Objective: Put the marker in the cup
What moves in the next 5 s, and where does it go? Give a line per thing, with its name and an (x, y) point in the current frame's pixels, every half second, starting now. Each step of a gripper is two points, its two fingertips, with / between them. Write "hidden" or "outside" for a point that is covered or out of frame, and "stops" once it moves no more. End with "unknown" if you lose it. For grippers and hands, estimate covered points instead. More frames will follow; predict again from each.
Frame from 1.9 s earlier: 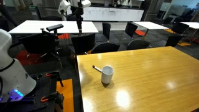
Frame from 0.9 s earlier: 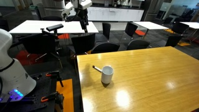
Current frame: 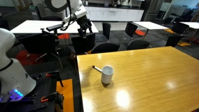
gripper: (87, 40)/(92, 33) (87, 42)/(92, 35) (90, 48)/(95, 41) (91, 56)/(98, 49) (92, 60)/(99, 53) (93, 62)/(100, 56) (94, 67)/(100, 61) (94, 70)/(100, 64) (95, 70)/(99, 66) (97, 69)/(99, 68) (98, 69)/(99, 68)

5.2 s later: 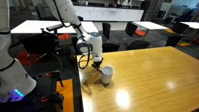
white marker with black cap: (99, 69) (101, 63) (104, 57) (106, 54) (106, 52) (106, 55) (106, 60) (108, 63) (111, 64) (112, 66) (106, 73)
gripper: (98, 69)/(99, 68) (98, 62)/(99, 61) (103, 57)/(104, 56) (105, 54)/(106, 53) (105, 53)/(106, 52) (104, 56)/(106, 54) (105, 61)/(106, 60) (107, 63)/(109, 62) (109, 65)/(111, 64) (111, 66)/(112, 65) (109, 68)/(114, 64)

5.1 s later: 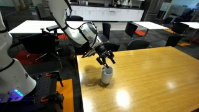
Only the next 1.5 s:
gripper: (109, 68)/(114, 64) (108, 61)/(116, 55) (109, 51)/(116, 44) (110, 48)/(115, 40)

